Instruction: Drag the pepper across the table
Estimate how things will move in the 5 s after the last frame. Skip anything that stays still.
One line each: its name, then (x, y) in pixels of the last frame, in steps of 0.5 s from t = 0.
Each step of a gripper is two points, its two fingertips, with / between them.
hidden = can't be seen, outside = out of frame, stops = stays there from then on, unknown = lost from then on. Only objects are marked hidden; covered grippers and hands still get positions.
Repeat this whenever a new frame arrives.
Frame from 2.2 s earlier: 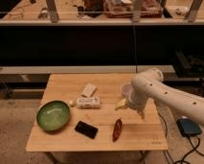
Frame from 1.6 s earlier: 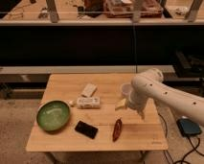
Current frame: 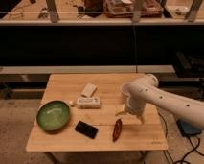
red chili pepper: (117, 130) (117, 130) (117, 130) (117, 130) (117, 130) (117, 130) (117, 130) (116, 128) (115, 126) (114, 125) (114, 123)
robot's right gripper: (140, 121)/(117, 115) (139, 125)/(116, 121) (137, 129)/(115, 126) (136, 130)/(113, 128) (131, 128)/(109, 126) (129, 127)/(108, 125) (127, 126)/(106, 125) (127, 126)/(107, 125) (124, 126)/(109, 125) (120, 125)/(114, 125) (121, 124)/(115, 124)

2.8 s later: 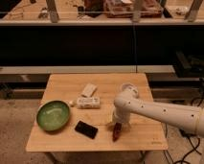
red chili pepper: (117, 130) (116, 129) (116, 127) (115, 125) (114, 124) (113, 122) (112, 121) (111, 119) (110, 118) (110, 116) (109, 115)
robot's right gripper: (128, 126)/(107, 125) (127, 126)/(106, 125) (126, 126)/(107, 125) (121, 126)/(113, 125) (121, 125)/(114, 124) (121, 124)/(115, 124) (121, 123)/(115, 123) (122, 122)/(115, 121) (117, 120)/(116, 120) (110, 116)/(109, 116) (107, 110)/(106, 110)

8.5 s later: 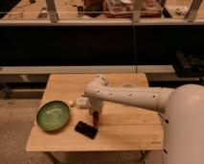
red chili pepper: (96, 118) (96, 120) (97, 121) (97, 122) (92, 119) (88, 117) (85, 114) (82, 109) (79, 106) (76, 103) (73, 101)
white labeled bottle: (86, 103) (86, 103) (86, 103) (86, 103) (86, 103) (86, 102) (86, 101) (86, 99) (86, 96) stops
robot's right gripper: (96, 113)/(90, 114) (94, 114)/(88, 115) (95, 115)/(88, 117) (97, 116)/(91, 117) (91, 114)/(90, 115) (87, 113)/(85, 113) (83, 110)/(81, 110) (80, 105)/(79, 106) (77, 102)/(76, 103) (74, 99)/(73, 100) (71, 97)/(70, 97)

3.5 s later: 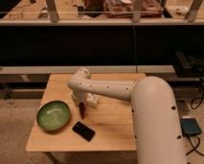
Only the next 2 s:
red chili pepper: (82, 109) (79, 106) (76, 103) (73, 101) (71, 100)
robot's right gripper: (80, 105)/(79, 106) (77, 102)/(76, 103) (74, 99)/(73, 100) (71, 97)/(70, 97) (69, 96)/(68, 97)

